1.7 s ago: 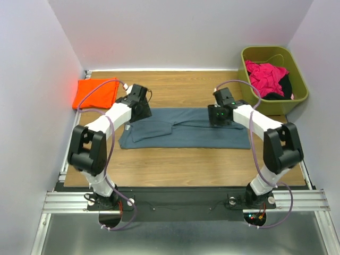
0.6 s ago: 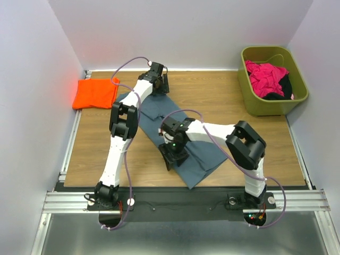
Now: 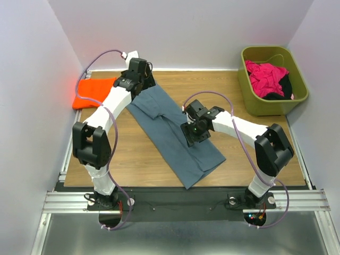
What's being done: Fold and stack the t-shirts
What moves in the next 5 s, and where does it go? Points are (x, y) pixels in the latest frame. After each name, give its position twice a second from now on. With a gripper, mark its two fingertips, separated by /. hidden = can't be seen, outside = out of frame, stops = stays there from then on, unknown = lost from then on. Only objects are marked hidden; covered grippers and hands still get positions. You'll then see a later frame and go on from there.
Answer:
blue-gray t-shirt: (174, 135) (172, 131) (169, 127) (167, 125) stops
robot's left gripper: (138, 87)/(151, 83) (145, 109)/(156, 106) (152, 98)/(163, 96) (153, 96)/(165, 94) (141, 120)/(154, 117) (141, 167)/(152, 165) (146, 174)/(154, 173) (147, 177)/(154, 177) (153, 177)/(154, 177) stops
robot's right gripper: (188, 147)/(197, 143) (190, 153)/(199, 148) (178, 158)/(187, 155) (172, 150)/(182, 147) (190, 156)/(199, 154) (193, 159)/(202, 158) (195, 164)/(204, 163) (197, 164)/(206, 164) (196, 167)/(204, 167) (194, 168)/(198, 169) (197, 169)/(197, 169)

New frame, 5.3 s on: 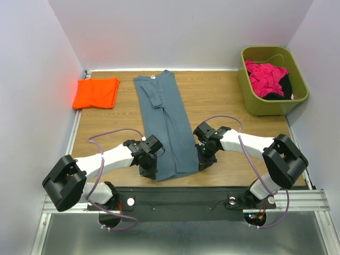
blue-gray t-shirt: (167, 126) (164, 114) (164, 107) (164, 105) stops
robot's left gripper: (155, 178)/(155, 178) (151, 150)/(151, 150) (144, 122)/(144, 122) (145, 115)/(145, 115) (144, 114)/(144, 114) (144, 114)/(144, 114) (136, 109)/(148, 105) (152, 121)/(156, 121) (149, 112)/(154, 111) (142, 99)/(151, 97) (146, 102)/(146, 101)
robot's right gripper: (200, 170)/(200, 170) (192, 136)/(192, 136) (186, 109)/(186, 109) (188, 105)/(188, 105) (186, 104)/(186, 104) (185, 105)/(186, 105) (183, 103)/(189, 102) (181, 113)/(183, 112) (176, 105)/(178, 105) (173, 95)/(179, 95) (173, 93)/(176, 94)

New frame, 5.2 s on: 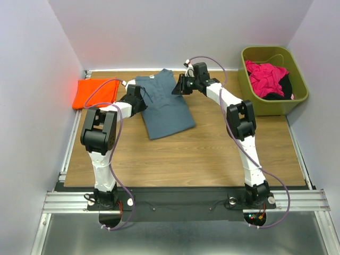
blue-gray t-shirt: (164, 104) (164, 104) (164, 104) (164, 104) (165, 105) (163, 114) (163, 114) (163, 114) (176, 119) stops
robot's left gripper: (144, 107)/(144, 107) (143, 104)/(146, 102) (157, 111)/(161, 110) (156, 130)/(157, 129) (155, 132)/(156, 132) (147, 141)/(155, 137) (136, 132)/(145, 128) (143, 117)/(147, 116) (156, 125)/(160, 124) (152, 132)/(165, 129) (158, 155)/(167, 153)
robot's right gripper: (171, 94)/(174, 94) (177, 97)/(180, 98) (180, 111)/(182, 111) (186, 128)/(187, 128) (193, 135)/(193, 136) (193, 134)/(195, 135) (180, 120)/(183, 121) (173, 110)/(176, 111) (192, 116)/(195, 118) (199, 119)/(209, 121) (206, 140)/(218, 142)

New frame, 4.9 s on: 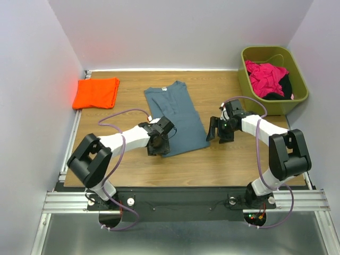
blue-gray t-shirt: (177, 120) (177, 120) (177, 120) (178, 121) (180, 125) (182, 130) (183, 131) (184, 131) (184, 130) (182, 129) (179, 128)
robot's left gripper: (157, 155)/(166, 153) (163, 155)/(167, 155) (166, 155)/(167, 155) (166, 155)/(167, 155) (166, 155)/(167, 155) (166, 163)/(167, 163) (170, 178)/(171, 178) (166, 151)/(166, 151) (163, 140)/(163, 140) (157, 133)/(158, 133) (154, 131)/(154, 131)
robot's right gripper: (206, 140)/(218, 142) (205, 140)/(217, 142) (202, 144)/(212, 145) (204, 144)/(210, 145) (204, 144)/(204, 144) (214, 159)/(214, 159) (222, 164)/(222, 164) (216, 132)/(216, 132) (209, 114)/(209, 114) (199, 107)/(199, 107) (194, 108)/(194, 108)

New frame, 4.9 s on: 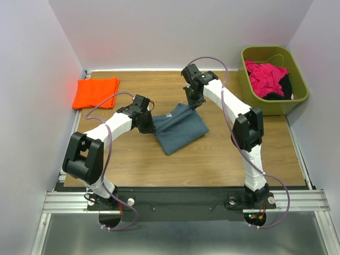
blue-gray t-shirt: (180, 129) (178, 126) (178, 124) (178, 122) (178, 121) (178, 121) (176, 120) stops
robot's left gripper: (154, 132)/(155, 132) (153, 129)/(153, 129) (150, 122)/(152, 121) (142, 122)/(153, 119) (147, 114)/(161, 111) (154, 113)/(160, 112) (146, 114)/(157, 110) (155, 101)/(162, 97) (156, 111)/(163, 109) (155, 112)/(161, 110) (156, 110)/(166, 106)
robot's right gripper: (195, 108)/(195, 108) (193, 107)/(194, 107) (194, 108)/(195, 108) (194, 106)/(203, 106) (195, 98)/(204, 98) (191, 102)/(197, 102) (185, 102)/(191, 101) (181, 96)/(187, 96) (180, 89)/(185, 89) (179, 103)/(182, 104) (185, 95)/(188, 97)

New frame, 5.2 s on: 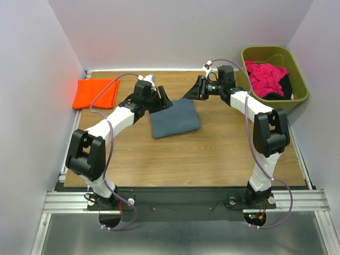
robot's left gripper: (162, 108)/(171, 105) (158, 129)/(167, 126) (160, 124)/(168, 121) (178, 129)/(181, 128) (171, 121)/(176, 120) (160, 112)/(164, 110) (139, 109)/(151, 104) (117, 131)/(131, 126) (114, 131)/(128, 125) (125, 136)/(138, 129) (144, 134)/(152, 123)
robot's right gripper: (183, 97)/(186, 98) (191, 128)/(193, 130) (192, 111)/(194, 112) (184, 110)/(186, 112) (187, 99)/(188, 101) (186, 101)/(188, 103) (184, 97)/(191, 99) (151, 128)/(157, 122) (151, 134)/(156, 128) (156, 131)/(156, 131) (159, 127)/(159, 127)

